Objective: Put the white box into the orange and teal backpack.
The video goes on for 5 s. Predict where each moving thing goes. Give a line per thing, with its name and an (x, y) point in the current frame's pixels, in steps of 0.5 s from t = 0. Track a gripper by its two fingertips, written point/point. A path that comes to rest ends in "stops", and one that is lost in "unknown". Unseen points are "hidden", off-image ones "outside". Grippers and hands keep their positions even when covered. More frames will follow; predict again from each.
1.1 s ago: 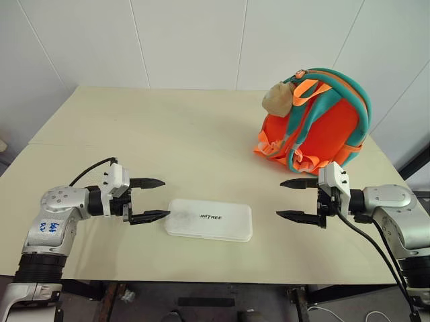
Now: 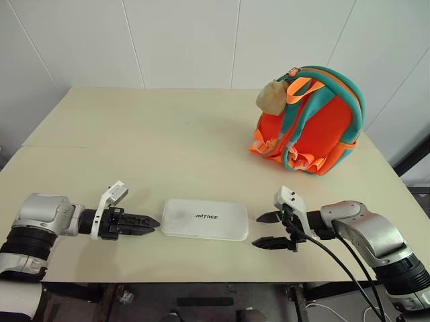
white box: (205, 219) (206, 219) (206, 217) (204, 215) (207, 210) (196, 202) (185, 199) (156, 178) (136, 165) (157, 162) (181, 161)
orange and teal backpack: (311, 121) (311, 121) (311, 121) (311, 121) (311, 121) (307, 119) (303, 119) (281, 133) (252, 168) (256, 167) (257, 166)
beige plush zipper charm: (273, 98) (273, 98) (273, 98) (273, 98) (273, 98) (268, 96) (260, 99) (227, 127) (216, 176) (219, 175) (209, 172)
left gripper: (155, 229)/(161, 224) (166, 224)/(173, 218) (176, 219)/(183, 214) (186, 216)/(195, 214) (186, 215)/(195, 215) (178, 213)/(186, 210) (170, 211)/(177, 209) (144, 193)/(152, 190) (126, 181)/(134, 181) (142, 172)/(149, 181) (187, 163)/(189, 176)
right gripper: (256, 220)/(251, 243) (250, 220)/(245, 245) (248, 219)/(242, 244) (246, 216)/(239, 242) (263, 205)/(255, 229) (292, 134)/(272, 149) (272, 118)/(254, 127) (256, 136)/(243, 146) (261, 179)/(251, 198) (258, 176)/(249, 195) (252, 178)/(242, 196)

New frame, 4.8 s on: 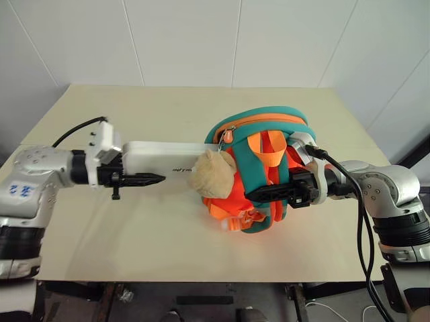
orange and teal backpack: (257, 167) (256, 165) (255, 166) (254, 166) (254, 167) (256, 167) (255, 167) (255, 167) (255, 166) (249, 165) (248, 169)
beige plush zipper charm: (213, 174) (203, 168) (203, 170) (202, 171) (203, 171) (206, 168) (209, 171) (211, 172) (211, 168) (177, 156) (170, 177)
left gripper: (163, 165)/(166, 178) (222, 161)/(224, 174) (206, 158)/(206, 174) (189, 154)/(188, 174) (191, 156)/(190, 169) (207, 159)/(207, 166) (194, 148)/(196, 171) (191, 148)/(194, 182) (206, 151)/(211, 183) (179, 145)/(184, 167) (172, 169)/(176, 183)
right gripper: (255, 178)/(245, 196) (249, 178)/(239, 197) (248, 179)/(238, 197) (248, 180)/(237, 198) (247, 180)/(237, 197) (248, 179)/(237, 196) (248, 179)/(237, 197) (248, 179)/(237, 196) (248, 178)/(237, 195) (246, 180)/(235, 197) (245, 185)/(235, 199)

